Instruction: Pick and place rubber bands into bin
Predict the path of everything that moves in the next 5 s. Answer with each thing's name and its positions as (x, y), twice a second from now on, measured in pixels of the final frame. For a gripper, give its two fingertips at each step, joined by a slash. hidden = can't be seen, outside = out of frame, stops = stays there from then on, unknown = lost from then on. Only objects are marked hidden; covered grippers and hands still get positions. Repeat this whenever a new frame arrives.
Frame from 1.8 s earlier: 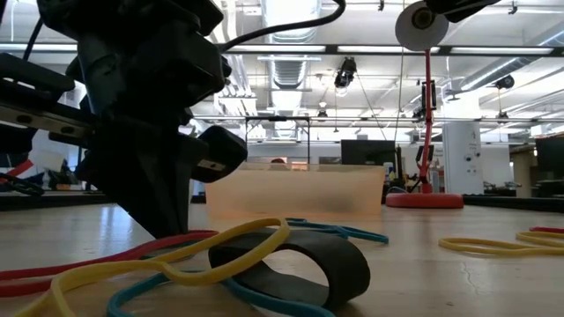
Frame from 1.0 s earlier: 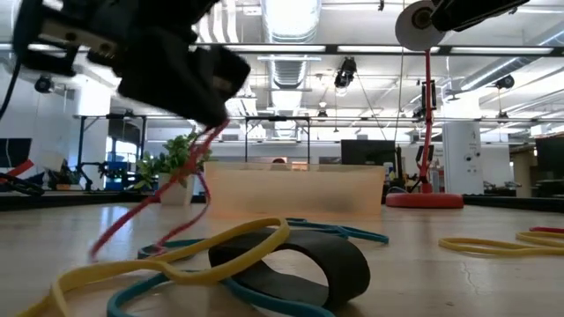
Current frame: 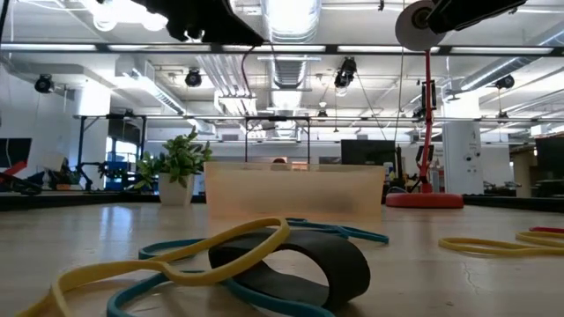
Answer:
red rubber band: (262, 90) (264, 134) hidden hidden hidden hidden hidden hidden hidden hidden hidden
robot's left gripper: (261, 43)/(261, 43) (268, 97)/(268, 97) (269, 119)/(269, 123) (256, 122)/(248, 123) (284, 155)/(275, 159) (315, 173)/(305, 176) (329, 165)/(319, 168) (344, 202)/(333, 207) (341, 219)/(329, 223) (346, 217)/(336, 220) (350, 231)/(342, 233)
robot's right gripper: (440, 26)/(431, 31) (441, 30)/(432, 35) (445, 46)/(436, 49) (444, 62)/(435, 64) (440, 65)/(432, 67) (441, 68)/(433, 69) (441, 68)/(433, 70) (447, 56)/(439, 59) (450, 51)/(442, 54) (450, 49)/(441, 52) (448, 46)/(440, 49)

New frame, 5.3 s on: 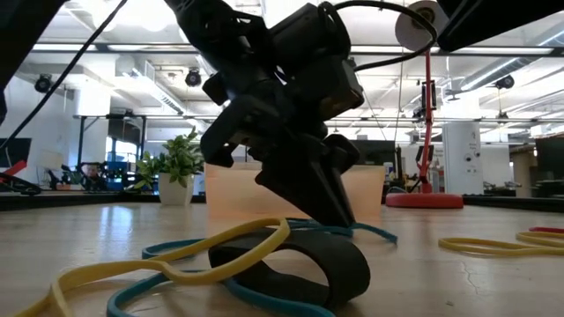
teal rubber band: (344, 230) (348, 222) (353, 215) (342, 191) (356, 141) (335, 113) (292, 100) hidden hidden hidden hidden
robot's left gripper: (347, 237)/(342, 238) (351, 197)/(351, 197) (351, 183)/(351, 183) (354, 140)/(354, 140) (341, 84)/(341, 84) (324, 64)/(324, 64) (295, 55)/(295, 55) (278, 99)/(278, 99) (273, 112)/(273, 116) (240, 99)/(235, 100) (223, 80)/(217, 77)
robot's right gripper: (448, 46)/(440, 49) (455, 46)/(446, 50) (456, 48)/(447, 51) (459, 54)/(450, 57) (466, 58)/(457, 61) (468, 58)/(458, 61) (468, 57)/(458, 60) (467, 56)/(458, 59) (466, 55)/(457, 58) (456, 114)/(447, 115) (561, 189)/(537, 191)

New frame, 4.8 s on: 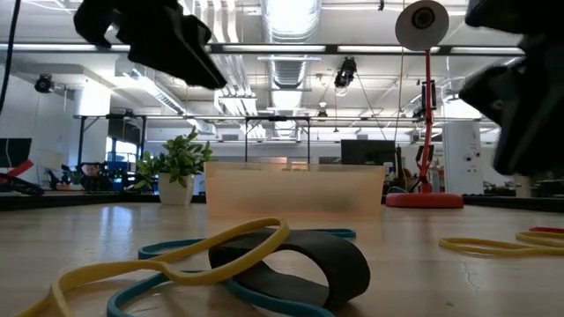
dark green rubber band: hidden hidden hidden hidden (553, 194) (511, 151) (426, 79) (359, 100) (317, 136) hidden hidden
robot's left gripper: (227, 85)/(220, 84) (211, 79)/(205, 77) (212, 76)/(206, 73) (213, 77)/(206, 74) stops
robot's right gripper: (511, 173)/(499, 173) outside outside outside outside (489, 97)/(489, 97) outside (348, 53)/(348, 52) (314, 100)/(314, 100) (310, 132)/(313, 131) (410, 111)/(399, 117)

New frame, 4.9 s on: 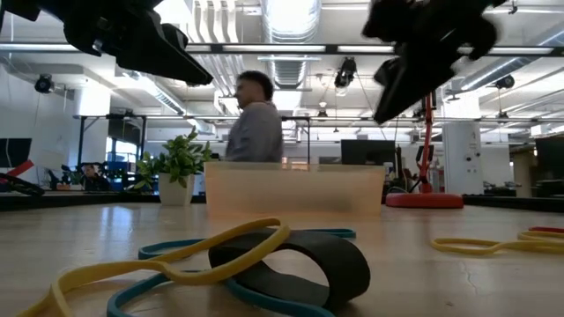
yellow rubber band: (502, 244) (502, 244) (500, 244) (498, 244) (496, 244) (411, 159) (335, 100) (320, 126) (315, 144) hidden hidden
robot's right gripper: (383, 122)/(376, 126) (518, 143)/(493, 147) outside/(531, 239) outside (518, 249)/(518, 249) (410, 117)/(410, 117) (334, 80)/(334, 80) (323, 116)/(323, 116) (309, 132)/(309, 132) (314, 146)/(314, 145) (313, 150)/(312, 146)

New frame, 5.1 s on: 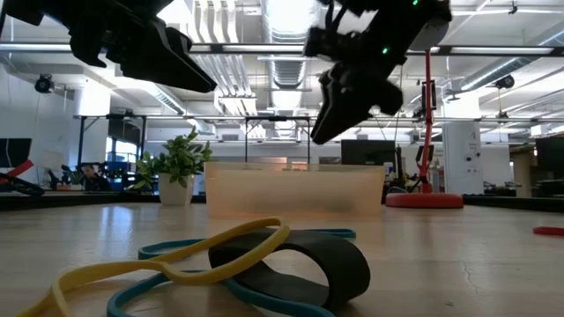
robot's left gripper: (216, 86)/(210, 86) (217, 86)/(211, 85) (220, 80)/(214, 79) (222, 76)/(217, 76) stops
robot's right gripper: (316, 144)/(314, 141) (410, 140)/(404, 142) (553, 165)/(554, 170) outside outside outside outside outside outside outside outside

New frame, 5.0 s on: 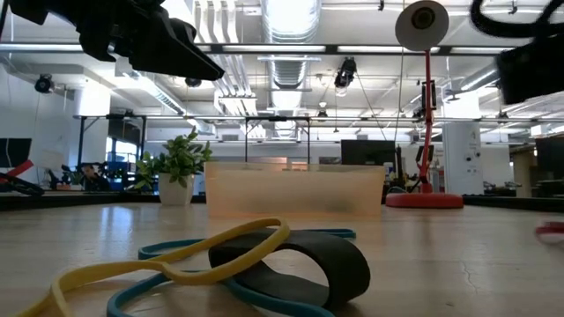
red rubber band: (553, 232) (511, 134) (384, 82) (337, 81) (314, 130) (311, 158) hidden hidden hidden hidden hidden
robot's left gripper: (224, 74)/(218, 73) (224, 73)/(219, 73) (224, 73)/(219, 72) (224, 73)/(219, 72) (224, 73)/(219, 72) (224, 73)/(219, 72) (223, 75)/(218, 75) (227, 90)/(211, 89) (252, 135)/(220, 131) (265, 178)/(216, 178) (276, 193)/(217, 192)
robot's right gripper: outside (494, 119)/(494, 119) (389, 62)/(389, 62) (337, 64)/(337, 64) (315, 117)/(315, 117) (312, 149)/(314, 148) (307, 142)/(313, 138) (358, 138)/(353, 136) (472, 119)/(453, 125) (504, 118)/(484, 123) (495, 114)/(478, 119)

